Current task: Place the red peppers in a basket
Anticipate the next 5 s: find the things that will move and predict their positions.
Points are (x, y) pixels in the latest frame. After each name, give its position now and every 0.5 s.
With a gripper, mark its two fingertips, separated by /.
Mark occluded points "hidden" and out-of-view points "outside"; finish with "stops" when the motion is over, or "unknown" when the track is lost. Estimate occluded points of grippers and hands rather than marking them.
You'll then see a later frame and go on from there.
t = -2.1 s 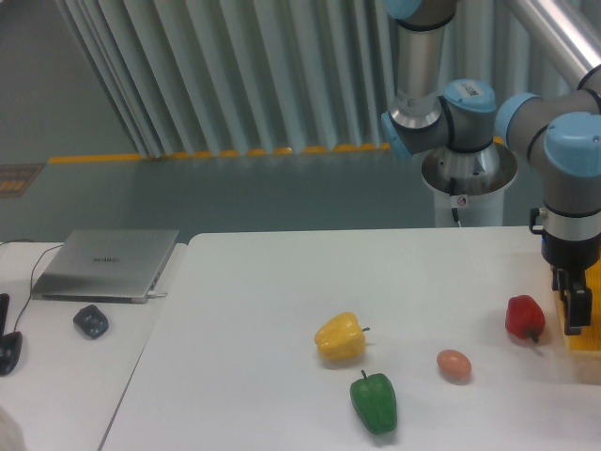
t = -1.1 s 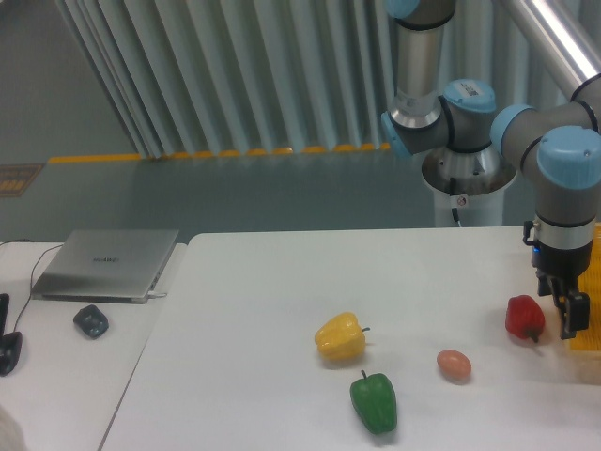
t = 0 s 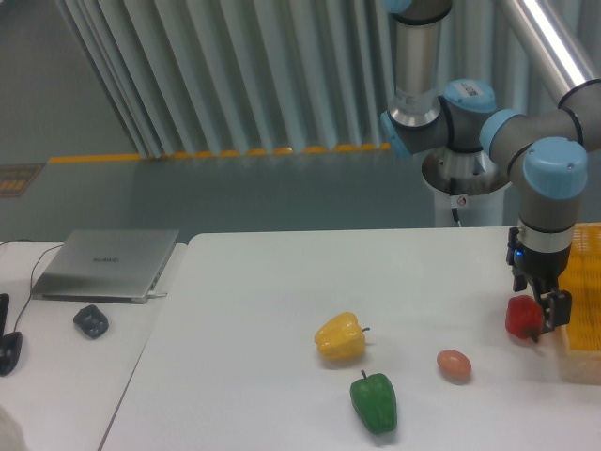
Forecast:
gripper: (547, 329)/(521, 292) (529, 328)/(504, 291) (529, 330)/(514, 290) (529, 328)/(517, 288) (526, 328)/(514, 288) (523, 328)/(512, 287) (526, 332)/(515, 293) (522, 328)/(516, 305) (518, 328)/(512, 312) (522, 333)/(507, 293) (566, 317)/(540, 279)

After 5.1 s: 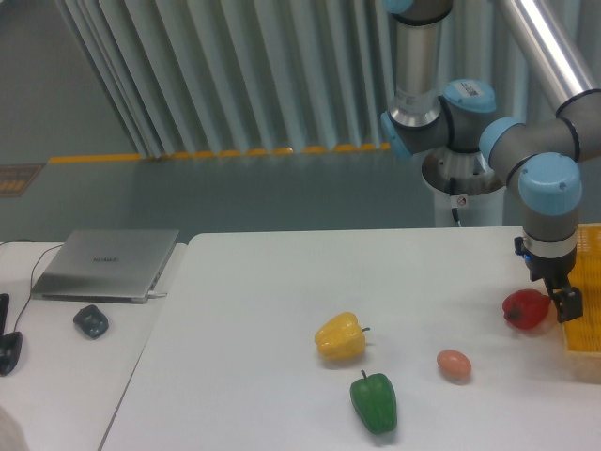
red bell pepper: (526, 309) (526, 309) (526, 309) (526, 309) (526, 309) (526, 309) (525, 309) (523, 304) (524, 298) (540, 287) (573, 283)
gripper: (565, 317)/(538, 280) (559, 315)/(527, 278) (557, 305)/(525, 267) (535, 308)/(504, 270) (533, 315)/(503, 277) (535, 319)/(504, 281) (533, 321)/(504, 283) (524, 313)/(508, 293) (526, 308)/(512, 290) (524, 295)/(511, 277) (574, 284)/(566, 266)

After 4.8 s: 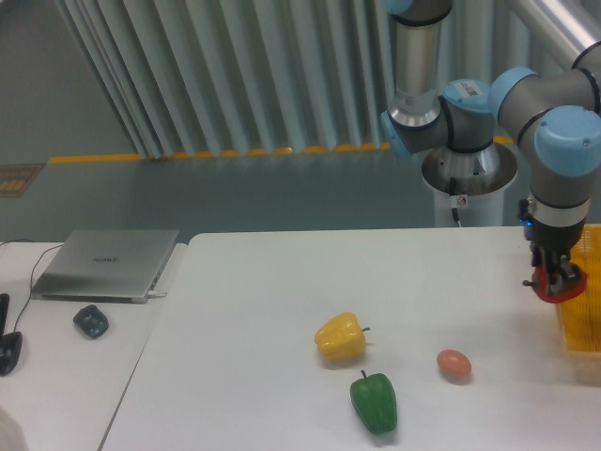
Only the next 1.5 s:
red bell pepper: (558, 283) (593, 284) hidden hidden
gripper: (555, 286)/(546, 268) outside/(599, 270) outside outside

